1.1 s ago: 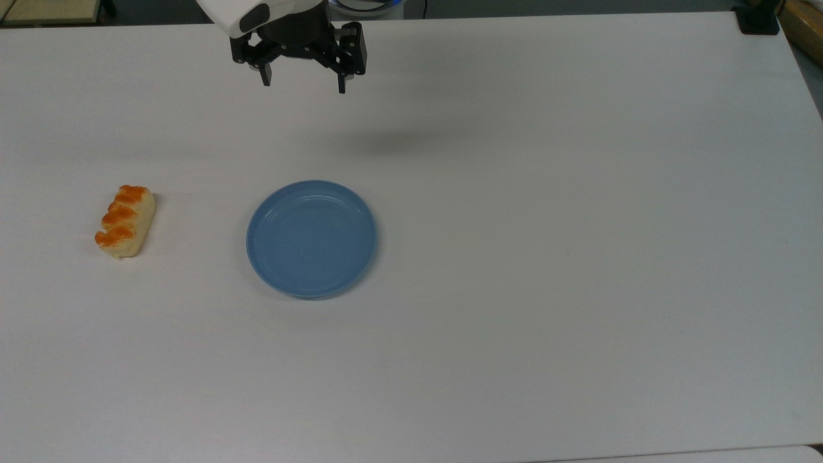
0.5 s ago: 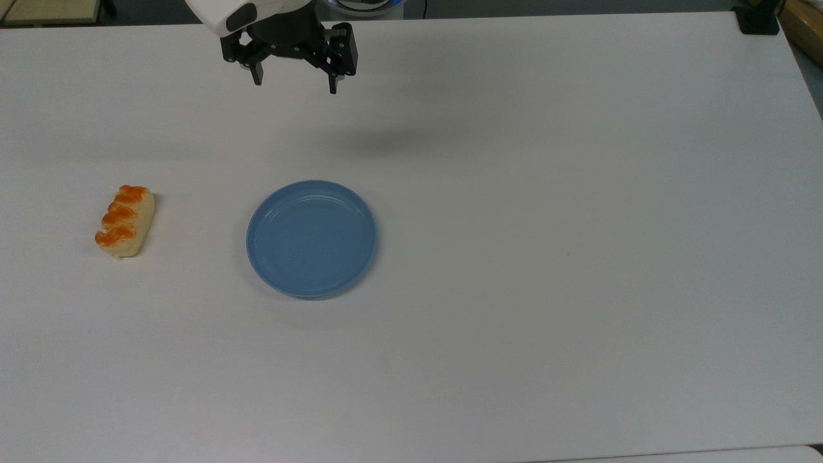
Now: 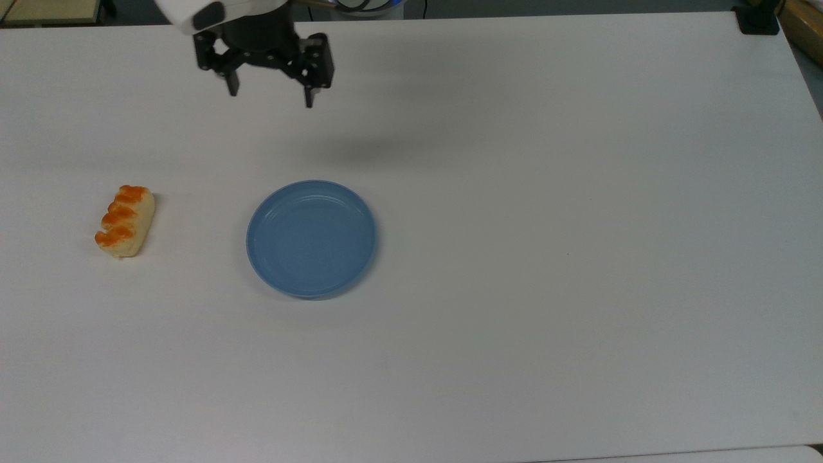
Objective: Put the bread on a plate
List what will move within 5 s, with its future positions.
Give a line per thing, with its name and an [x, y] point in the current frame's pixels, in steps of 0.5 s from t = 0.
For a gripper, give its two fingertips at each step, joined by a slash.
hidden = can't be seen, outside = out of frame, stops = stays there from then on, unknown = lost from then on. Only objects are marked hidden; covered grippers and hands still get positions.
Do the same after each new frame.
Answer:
orange-topped bread roll: [126, 221] [126, 221] [126, 221] [126, 221] [122, 222] [99, 219] [104, 196] [228, 201] [296, 212] [307, 228] [314, 240]
gripper: [237, 91]/[306, 101] [124, 143]/[186, 166] [102, 180]/[157, 205] [93, 184]/[147, 206] [101, 203]/[149, 222] [100, 213]/[117, 220] [105, 181]/[124, 187] [232, 189]/[253, 194] [285, 195]/[309, 200] [304, 212]/[327, 216] [299, 226]/[330, 233]

